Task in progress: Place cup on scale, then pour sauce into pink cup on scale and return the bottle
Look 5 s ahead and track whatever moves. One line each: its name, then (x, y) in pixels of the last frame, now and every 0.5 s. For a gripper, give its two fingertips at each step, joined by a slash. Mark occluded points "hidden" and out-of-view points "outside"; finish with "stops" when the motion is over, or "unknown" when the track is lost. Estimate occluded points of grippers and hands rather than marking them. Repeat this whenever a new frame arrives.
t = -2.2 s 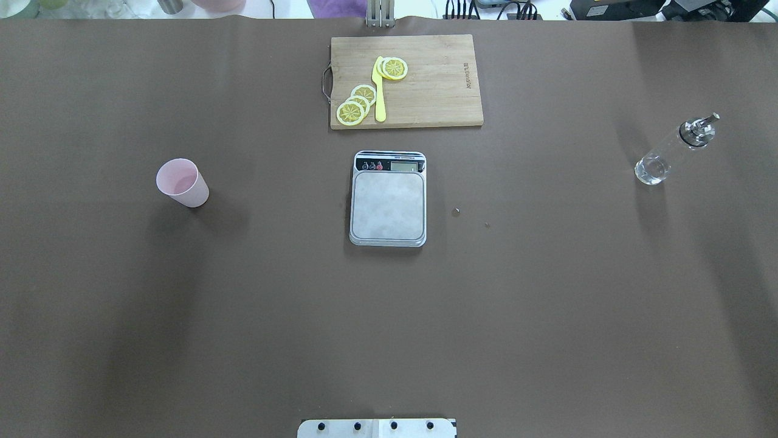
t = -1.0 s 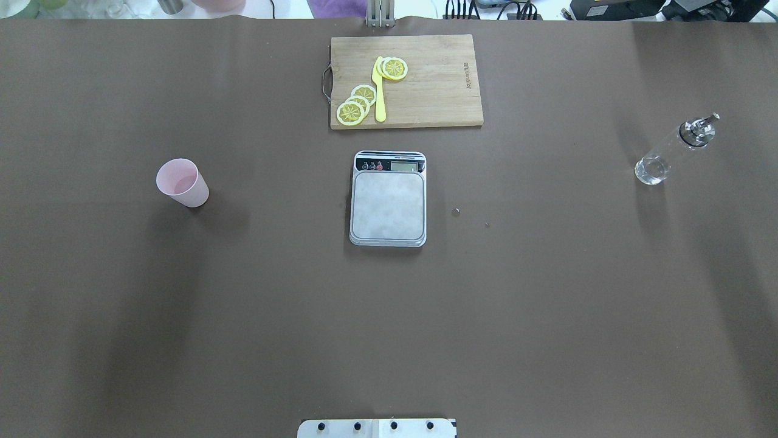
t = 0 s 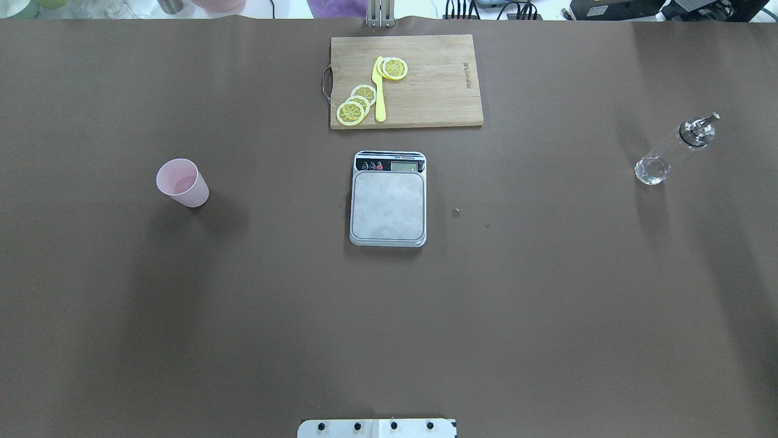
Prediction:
pink plastic cup: (182, 183) (182, 183) (182, 183) (182, 183) (182, 183) (184, 182) (187, 179) (210, 164) (259, 161) (321, 168) (375, 174)
left gripper: outside outside (103, 145)/(98, 150) (155, 162)/(152, 168) (164, 171)/(158, 177) (172, 170)/(165, 176) (171, 167)/(167, 172) (192, 154)/(188, 158) (247, 151)/(243, 156) (318, 158)/(314, 162) (381, 164)/(376, 169)

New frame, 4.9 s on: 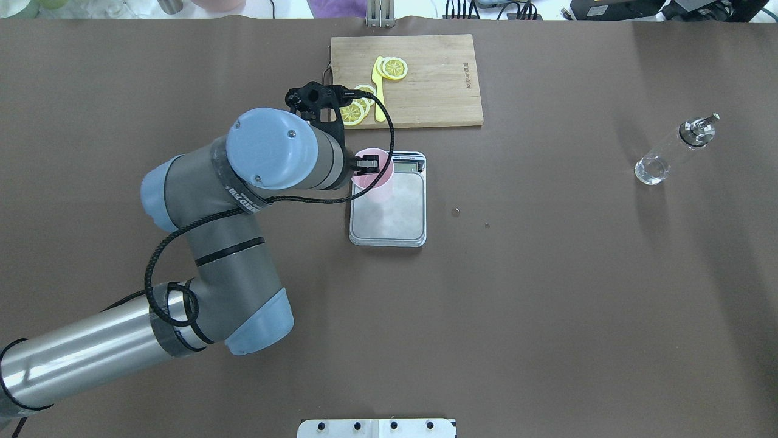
pink plastic cup: (373, 174) (384, 177) (387, 185) (390, 192) stops
left gripper: (378, 163)/(373, 168) (393, 168)/(388, 173) (396, 178)/(391, 183) (401, 186)/(391, 191) (406, 187)/(377, 191) (403, 170)/(376, 175) (213, 120)/(201, 127) outside outside outside outside
right gripper: outside outside outside outside outside outside outside outside outside (731, 193)/(777, 192) (709, 193)/(762, 192)

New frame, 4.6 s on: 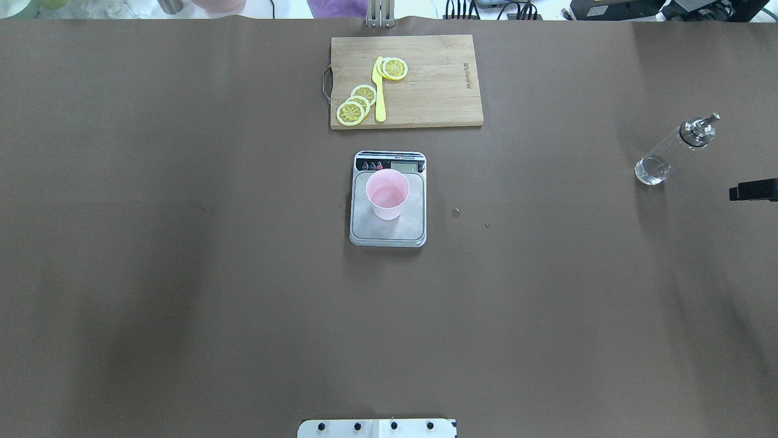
right gripper: (731, 193)/(777, 192) (700, 193)/(755, 192) (671, 192)/(732, 191) (662, 188)/(721, 186) (653, 184)/(710, 182) (643, 179)/(699, 176) (638, 175)/(693, 173) (635, 172)/(690, 171) (637, 172)/(681, 170) (640, 171)/(675, 169) (641, 169)/(675, 167)

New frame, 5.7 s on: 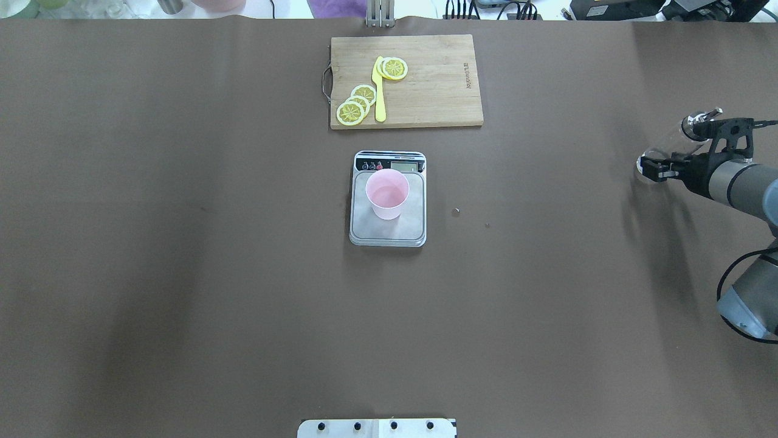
clear glass bottle with metal spout: (676, 145) (677, 141) (678, 138) (672, 137) (647, 143) (619, 150) (570, 168) (542, 181) (533, 186) (521, 187) (505, 187)
right gripper: (642, 165)/(676, 164) (642, 162)/(677, 161) (643, 158)/(678, 157) (637, 158)/(672, 157) (612, 166)/(647, 164) (586, 174)/(621, 173) (543, 188)/(580, 187) (524, 201)/(561, 199) (530, 205)/(565, 201) (530, 206)/(558, 198) (522, 205)/(544, 195)

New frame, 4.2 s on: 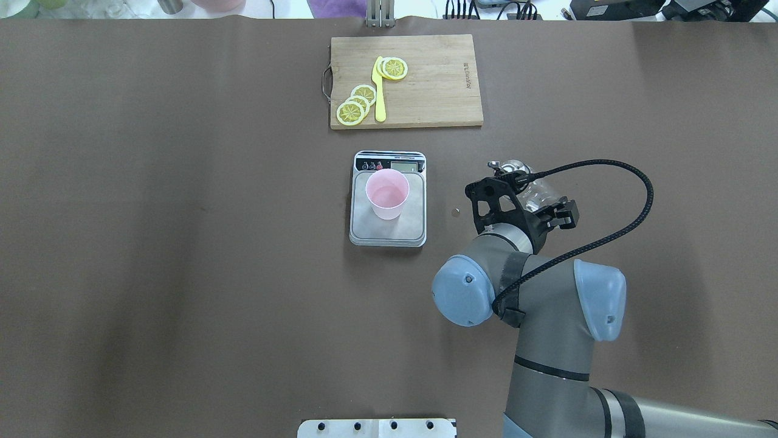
clear glass bottle with metal spout: (529, 189) (514, 186) (496, 188) (477, 190) (475, 190) (480, 190) (484, 192) (485, 194) (485, 196) (485, 199) (485, 205)
right gripper: (532, 207)/(564, 201) (528, 205)/(553, 196) (515, 206)/(535, 194) (501, 208)/(517, 192) (501, 207)/(515, 190) (506, 207)/(522, 189) (510, 208)/(526, 190) (510, 210)/(527, 193) (510, 213)/(525, 196) (509, 217)/(525, 200) (509, 222)/(524, 205)

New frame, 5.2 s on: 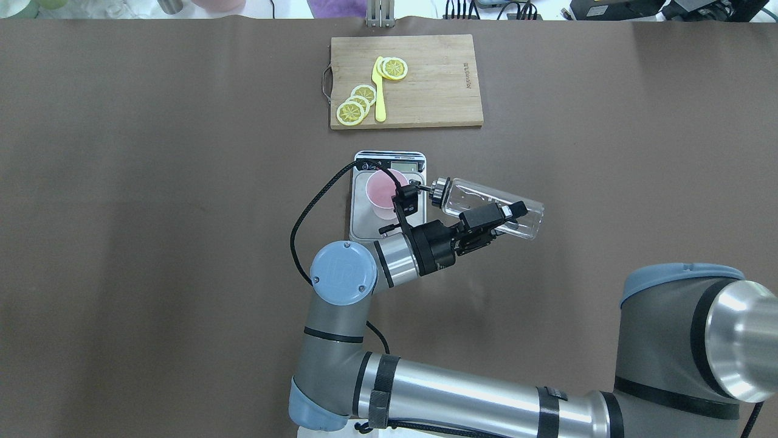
right gripper: (509, 224)/(524, 207) (509, 224)/(523, 207) (508, 224)/(523, 207) (507, 223)/(522, 206) (506, 223)/(520, 206) (503, 221)/(518, 204) (502, 220)/(517, 203) (501, 220)/(516, 203) (501, 219)/(515, 202) stops

